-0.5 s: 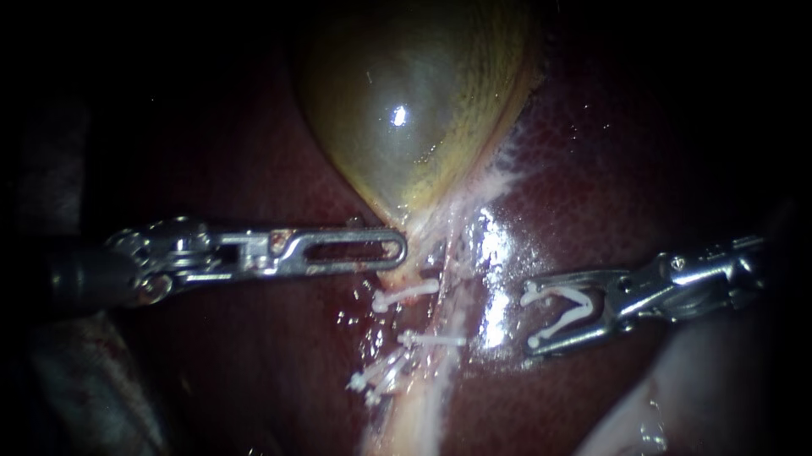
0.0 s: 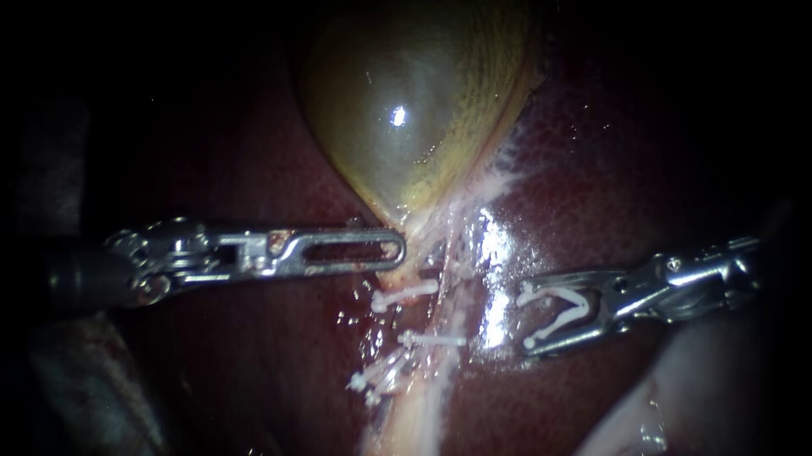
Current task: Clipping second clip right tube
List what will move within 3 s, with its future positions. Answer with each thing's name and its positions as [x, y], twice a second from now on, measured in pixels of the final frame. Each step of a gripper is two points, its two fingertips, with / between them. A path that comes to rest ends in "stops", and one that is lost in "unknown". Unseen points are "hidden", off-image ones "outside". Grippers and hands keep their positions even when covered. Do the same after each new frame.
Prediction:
white surgical clip: [553, 312] [518, 314] [481, 320] [454, 319] [438, 320] [422, 320] [414, 320]
yellow-green gallbladder: [412, 104] [408, 106] [401, 105] stops
white surgical clip: [403, 295] [385, 298] [364, 297] [352, 298] stops
white surgical clip: [433, 339] [429, 342] [422, 343] [415, 344] stops
thin pink tube: [441, 304] [435, 305] [425, 305] [417, 304] stops
left gripper: [405, 247]/[401, 251] [386, 251]/[383, 254] [364, 248]/[361, 252] [351, 247]/[349, 251] stops
right gripper: [520, 282]/[524, 352] [488, 290]/[483, 349] [458, 299]/[443, 346] [436, 301]/[416, 342] [420, 301]/[400, 340] [405, 301]/[386, 339] [397, 301]/[377, 339]

